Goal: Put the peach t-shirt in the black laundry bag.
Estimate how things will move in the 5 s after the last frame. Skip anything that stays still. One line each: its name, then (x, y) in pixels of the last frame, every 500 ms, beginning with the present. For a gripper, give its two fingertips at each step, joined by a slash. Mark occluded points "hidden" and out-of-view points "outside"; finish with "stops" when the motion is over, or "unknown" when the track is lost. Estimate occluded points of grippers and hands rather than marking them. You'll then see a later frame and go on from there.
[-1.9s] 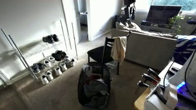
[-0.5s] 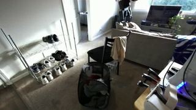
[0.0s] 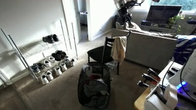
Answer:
gripper: (131, 25)/(125, 29) (132, 25)/(127, 28) (128, 30)/(122, 32) (127, 34)/(120, 36) (125, 34)/(119, 36) (125, 36)/(119, 39) (125, 37)/(119, 39) (123, 41)/(117, 43) (122, 39)/(115, 40) (121, 39)/(117, 40) (120, 39)/(119, 40)

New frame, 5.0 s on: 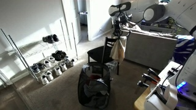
peach t-shirt: (118, 49) (117, 46) (118, 42) (119, 38) (120, 41) (119, 44) (114, 44) (111, 44) (108, 43) (100, 39) (93, 38)
gripper: (120, 39)/(119, 40) (120, 38)/(119, 38) (123, 29)/(123, 29) (124, 23)/(124, 23) (125, 26)/(125, 26) (126, 29)/(126, 29) (118, 29)/(118, 29) (114, 31)/(114, 31) (113, 31)/(113, 31) (99, 21)/(99, 21) (98, 13)/(98, 14)

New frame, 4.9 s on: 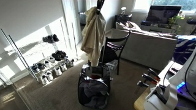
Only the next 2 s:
peach t-shirt: (93, 35) (94, 56) (94, 78) (94, 87) (94, 87)

